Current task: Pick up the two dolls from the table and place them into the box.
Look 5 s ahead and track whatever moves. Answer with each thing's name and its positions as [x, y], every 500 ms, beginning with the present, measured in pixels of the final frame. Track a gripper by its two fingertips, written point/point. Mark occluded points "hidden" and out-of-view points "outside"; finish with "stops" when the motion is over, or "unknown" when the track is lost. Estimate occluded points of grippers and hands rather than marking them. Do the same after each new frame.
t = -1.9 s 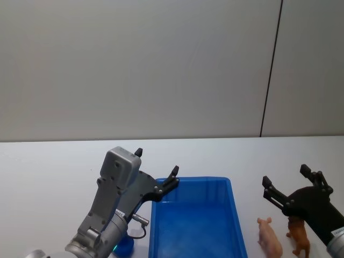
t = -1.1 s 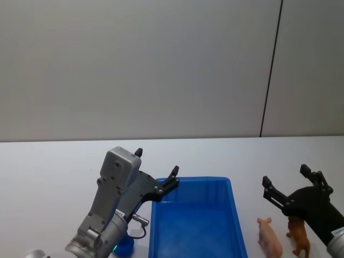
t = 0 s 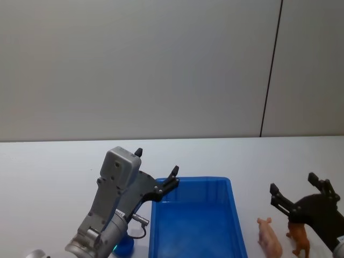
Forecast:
brown toy lion: [298, 233] [298, 233] [298, 233] [299, 232] [300, 227] [291, 207] [261, 190] [222, 198] [201, 240] [192, 256] [192, 256]
robot's right gripper: [272, 188]/[308, 177] [281, 210]/[316, 201] [289, 231]/[325, 223] [295, 242]/[320, 236] [299, 240]/[309, 237] [291, 217]/[301, 214] [259, 199]/[268, 195] [219, 204]/[231, 198] [209, 209]/[235, 195] [234, 208]/[267, 195] [258, 218]/[293, 207]

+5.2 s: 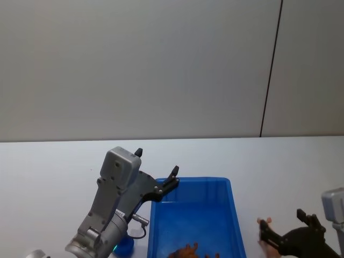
pink toy pig: [270, 239] [270, 239] [270, 238] [257, 227] [244, 216] [229, 210] [209, 221] [193, 230] stops
robot's left gripper: [140, 151]/[174, 168] [140, 151]/[174, 168] [140, 151]/[174, 168] [140, 151]/[174, 168] [140, 151]/[174, 168] [140, 151]/[174, 168] [140, 151]/[174, 168] [140, 151]/[174, 168] [139, 152]/[173, 169] [126, 164]/[160, 179] [110, 186]/[145, 198]
robot's right gripper: [262, 225]/[297, 214] [262, 239]/[293, 229] [263, 245]/[281, 238] [265, 235]/[277, 230] [250, 208]/[263, 202] [223, 199]/[241, 190] [220, 199]/[252, 185] [242, 198]/[276, 187] [252, 199]/[287, 190] [255, 200]/[290, 191] [257, 200]/[291, 191]

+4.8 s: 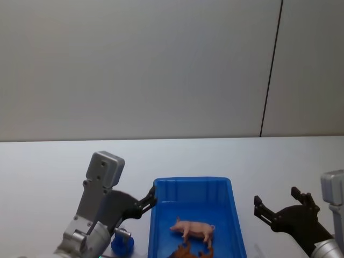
blue toy duck: [123, 243] [123, 243] [123, 243] [123, 243] [123, 243] [123, 237] [128, 223] [139, 197] [162, 217] [177, 237] [177, 237]
robot's left gripper: [117, 178]/[151, 190] [105, 195]/[139, 205] [103, 205]/[137, 215] [105, 216]/[138, 226] [112, 224]/[133, 230] [117, 228]/[126, 231] [121, 209]/[127, 211] [135, 183]/[138, 184] [158, 166]/[170, 172] [179, 158]/[203, 174] unknown

